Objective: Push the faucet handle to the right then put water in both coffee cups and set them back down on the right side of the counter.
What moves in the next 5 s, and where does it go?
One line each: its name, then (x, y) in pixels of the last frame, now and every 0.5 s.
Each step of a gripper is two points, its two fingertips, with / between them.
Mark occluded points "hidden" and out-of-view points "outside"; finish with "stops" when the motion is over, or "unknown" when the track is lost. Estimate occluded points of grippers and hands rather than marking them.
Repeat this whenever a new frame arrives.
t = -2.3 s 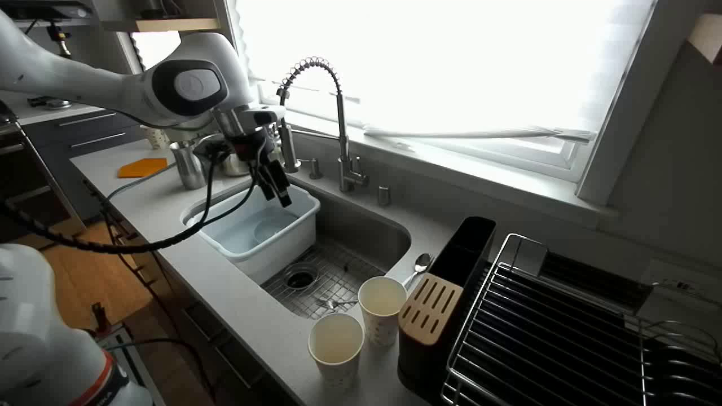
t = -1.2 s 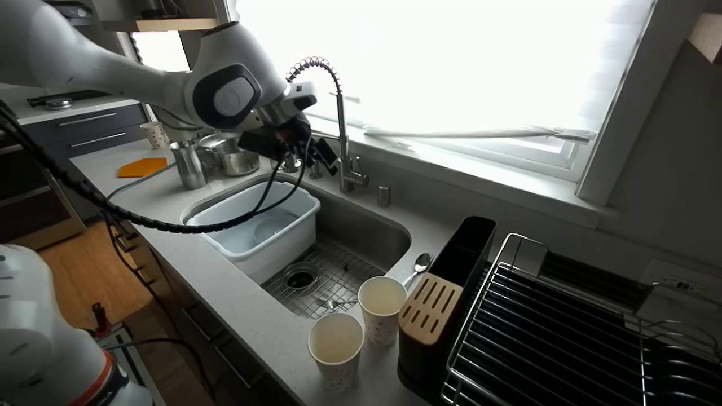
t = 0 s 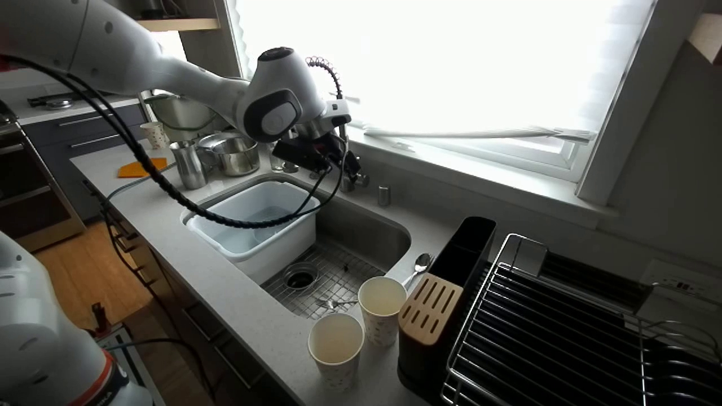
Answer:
gripper: (354, 181)/(330, 172) (365, 169)/(340, 162) (372, 166)/(348, 159) (377, 166)/(353, 159) (382, 167)/(358, 160) (386, 169)/(362, 162) (385, 170)/(361, 163) (376, 172)/(351, 163) (357, 201)/(332, 186) (352, 209)/(327, 192) (352, 210)/(328, 192)

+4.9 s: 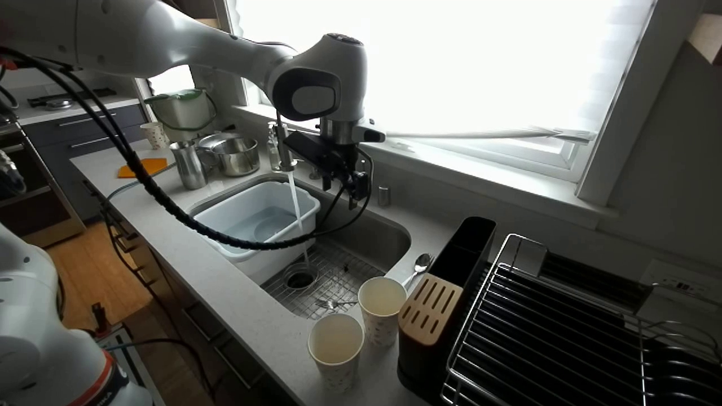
gripper: (352, 209)/(328, 192) (344, 220)/(324, 196) (300, 270)/(283, 229) (286, 335)/(269, 279) (286, 353)/(265, 297) (328, 370)/(301, 316) (338, 380)/(314, 324) (347, 380)/(325, 329) (342, 371)/(334, 351) (346, 382)/(330, 344) (352, 383)/(342, 360)

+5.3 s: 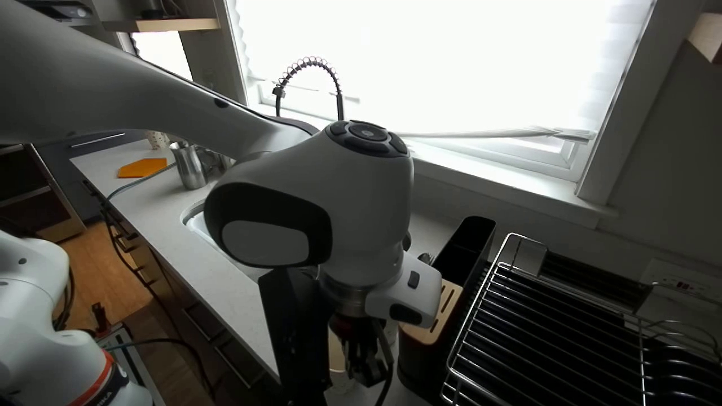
patterned paper cup: (342, 356) (345, 355) (340, 346) (334, 335) (310, 279) (293, 228) (292, 213) (301, 203) (311, 200) stops
gripper: (353, 376)/(351, 372) (359, 380)/(349, 358) (359, 374)/(349, 353) (353, 348)/(352, 346) (322, 272)/(321, 271) (307, 208)/(305, 207) (305, 198)/(303, 198) (314, 190)/(313, 190) (323, 193)/(322, 192) stops

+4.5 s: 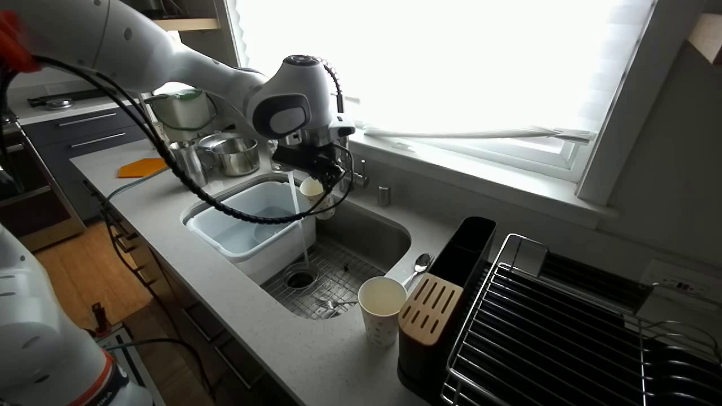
patterned paper cup: (317, 197) (313, 197) (309, 197) (306, 197) (307, 198) (321, 198) (341, 196) (354, 193) (382, 193) (406, 208) (420, 217)
gripper: (329, 192)/(328, 192) (324, 193)/(323, 193) (319, 193)/(318, 192) (315, 192)/(314, 192) (315, 193)/(314, 192) (324, 195)/(323, 195) (351, 192)/(351, 192) (363, 188)/(362, 187) (386, 189)/(385, 189) (415, 207)/(414, 206) (426, 216)/(426, 215)

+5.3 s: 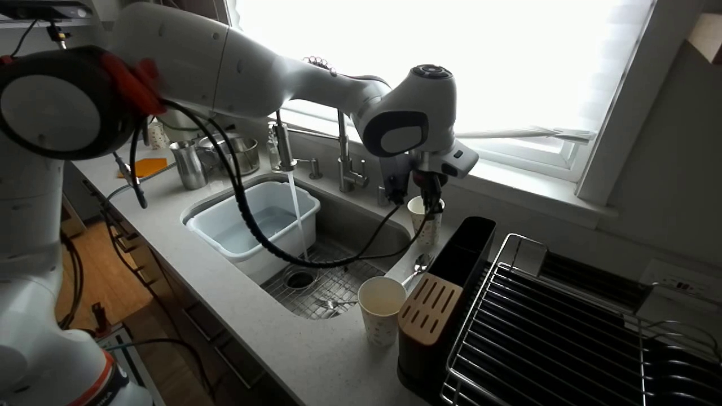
gripper: (430, 221)/(429, 220) (429, 225)/(428, 221) (441, 217)/(436, 199) (430, 223)/(429, 198) (417, 227)/(418, 201) (390, 240)/(400, 214) (376, 268)/(385, 237) (369, 302)/(376, 266) (365, 320)/(370, 280) (363, 335)/(368, 294) (367, 335)/(371, 308)

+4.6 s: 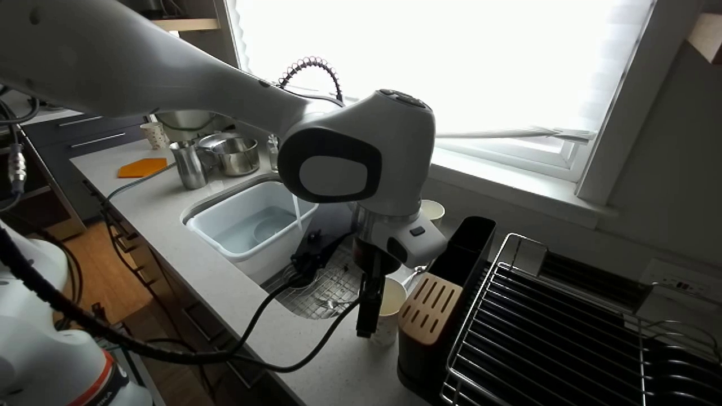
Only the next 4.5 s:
patterned paper cup: (381, 310) (378, 306) (373, 296) (355, 249) (325, 220) (309, 212) (303, 203) (299, 195) stops
gripper: (363, 336)/(368, 295) (369, 334)/(371, 311) (373, 307)/(373, 305) (360, 248)/(360, 247) (330, 217)/(329, 217) (317, 211)/(316, 211) (312, 204)/(311, 204) (307, 195)/(306, 195) stops

